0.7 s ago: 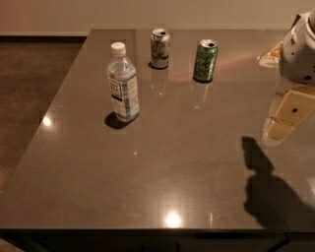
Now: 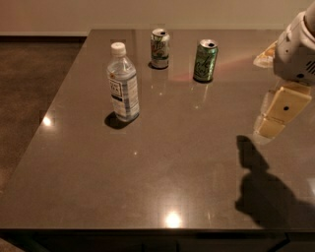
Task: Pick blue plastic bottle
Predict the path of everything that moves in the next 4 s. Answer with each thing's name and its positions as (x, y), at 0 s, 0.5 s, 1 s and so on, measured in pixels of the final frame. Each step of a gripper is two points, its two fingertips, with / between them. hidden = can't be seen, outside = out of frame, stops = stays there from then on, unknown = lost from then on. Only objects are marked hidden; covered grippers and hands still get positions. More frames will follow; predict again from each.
clear plastic bottle with white cap: (123, 86) (123, 86) (123, 86) (123, 86) (123, 86) (123, 86) (120, 76) (116, 62) (111, 48)
robot gripper: (260, 139)/(256, 62) (221, 138)/(223, 65) (179, 137)/(190, 68) (145, 124)/(162, 66) (121, 116)/(143, 63) (110, 107)/(131, 61) (105, 91)/(123, 53) (102, 72)/(116, 41) (100, 53)/(110, 30)

